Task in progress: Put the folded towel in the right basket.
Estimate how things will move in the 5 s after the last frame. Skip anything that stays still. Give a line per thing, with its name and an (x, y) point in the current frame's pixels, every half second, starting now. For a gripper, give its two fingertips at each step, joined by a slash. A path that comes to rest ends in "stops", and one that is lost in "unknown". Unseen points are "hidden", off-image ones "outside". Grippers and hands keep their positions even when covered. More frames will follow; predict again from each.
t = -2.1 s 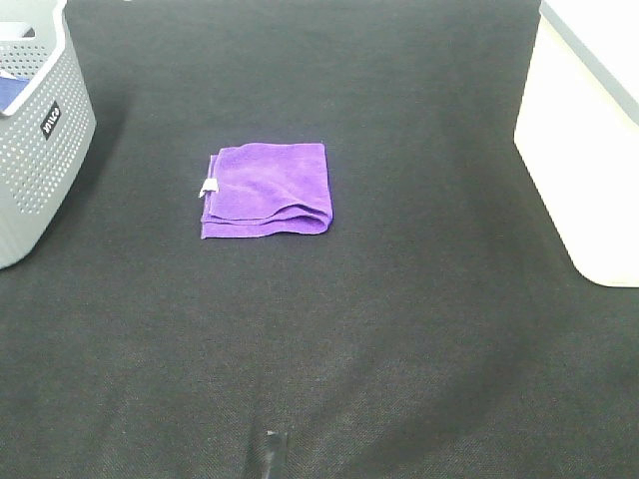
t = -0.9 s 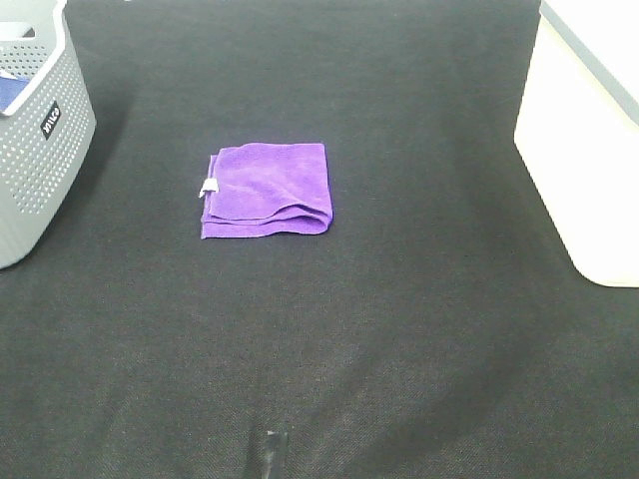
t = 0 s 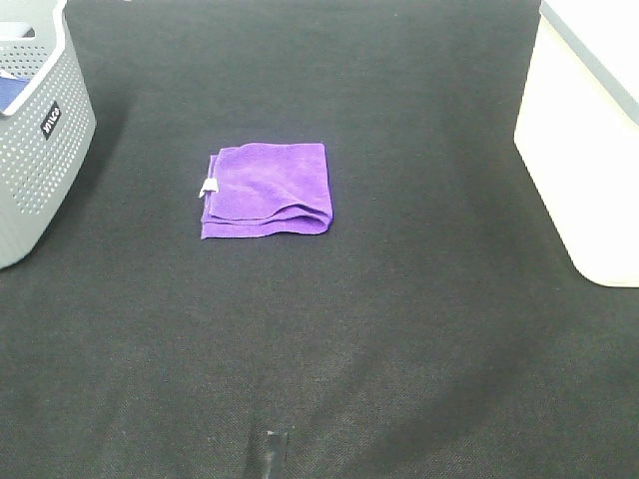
black robot gripper: outside outside outside outside outside (391, 51)/(481, 84) (358, 95)/(435, 124) (326, 139)/(389, 165) (296, 172)/(340, 189) (271, 187)/(287, 189) outside

